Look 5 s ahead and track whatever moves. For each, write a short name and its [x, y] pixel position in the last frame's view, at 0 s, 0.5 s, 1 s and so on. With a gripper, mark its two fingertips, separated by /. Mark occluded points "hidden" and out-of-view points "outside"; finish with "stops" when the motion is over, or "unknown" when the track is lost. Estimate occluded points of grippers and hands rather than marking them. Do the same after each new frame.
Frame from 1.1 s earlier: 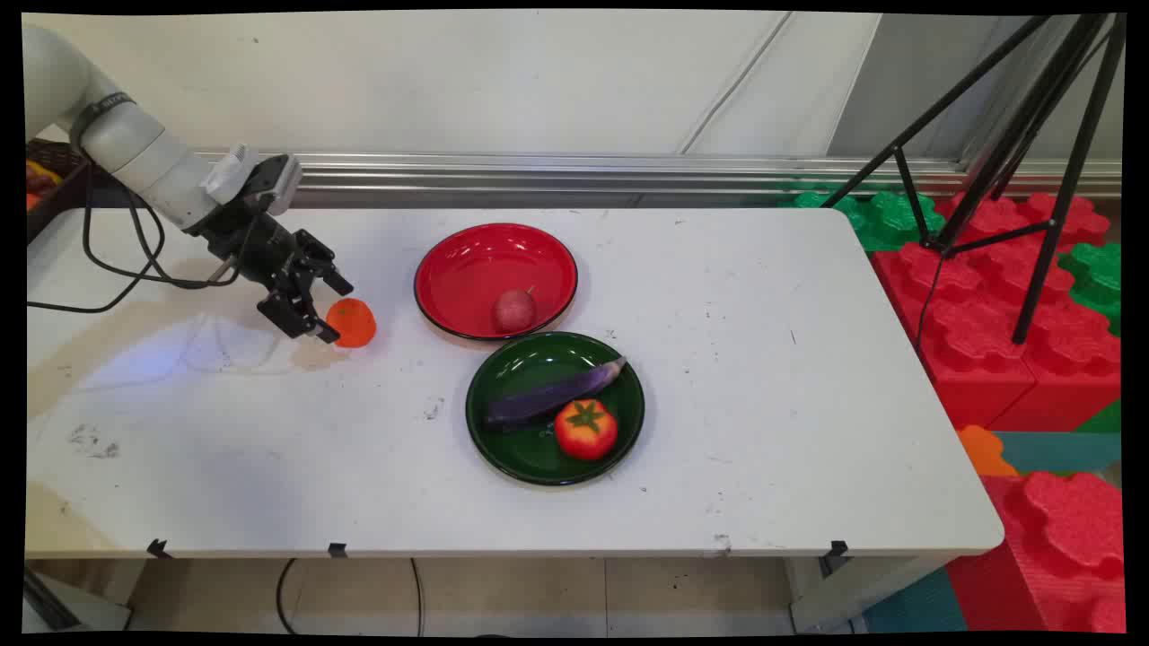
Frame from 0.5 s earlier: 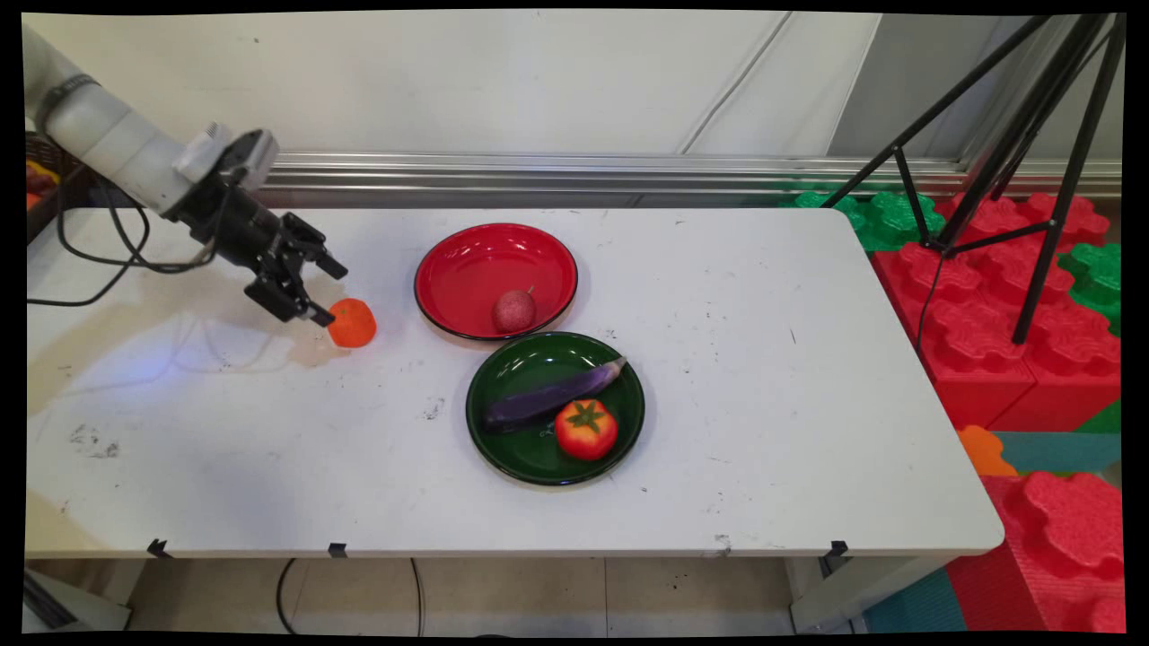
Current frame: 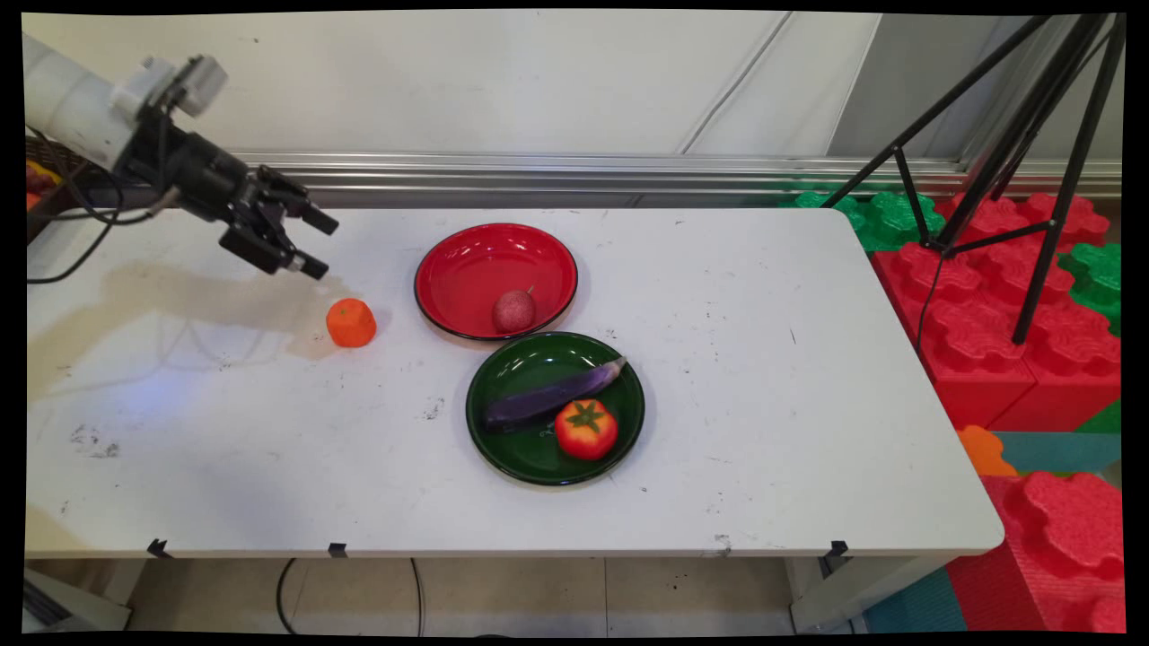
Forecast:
purple eggplant: [553, 393] [553, 393] [553, 393] [553, 393] [553, 393] [553, 393] [553, 393] [553, 393] [561, 394] [562, 390] [562, 369]
black robot gripper: [323, 273]/[334, 228] [316, 241]/[327, 199] [336, 253]/[350, 207] [381, 292]/[400, 239] [435, 354]/[450, 297] [475, 397]/[487, 341] [501, 418]/[511, 366] [518, 431]/[527, 382] [527, 423]/[531, 385] [526, 413]/[528, 379] [525, 395]/[526, 357]

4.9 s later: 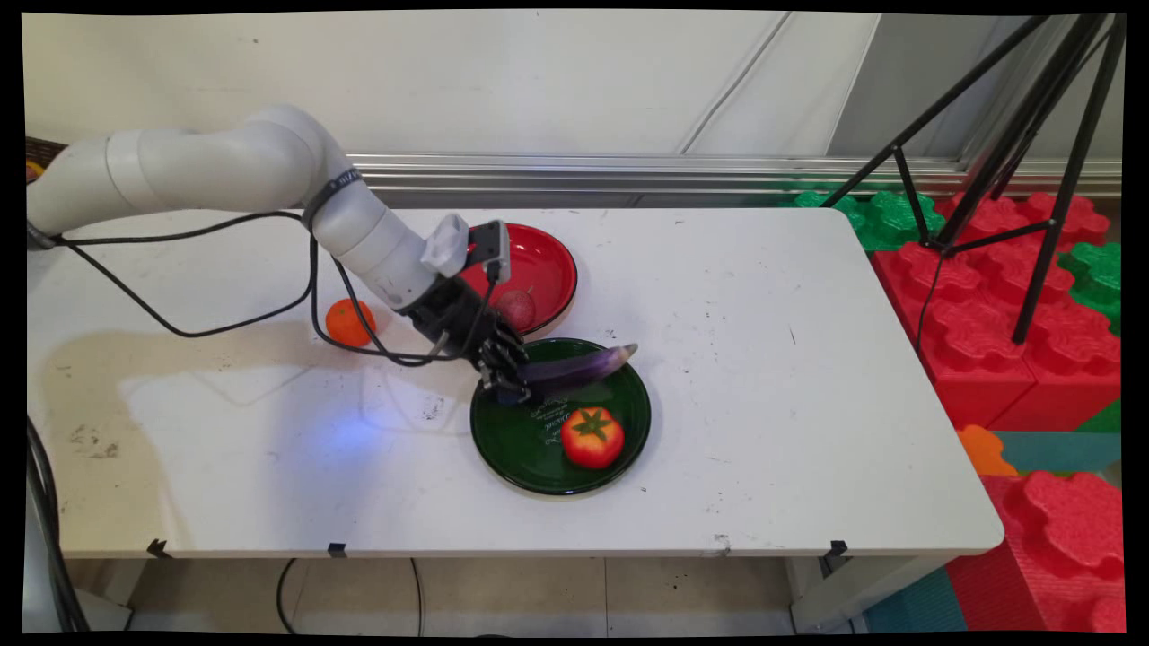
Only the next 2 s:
purple eggplant: [564, 373] [549, 345] [497, 323] [419, 333] [372, 350]
black robot gripper: [528, 398]/[528, 361] [509, 371]/[513, 334] [467, 352]/[467, 314] [390, 356]/[392, 317] [339, 366]/[350, 328]

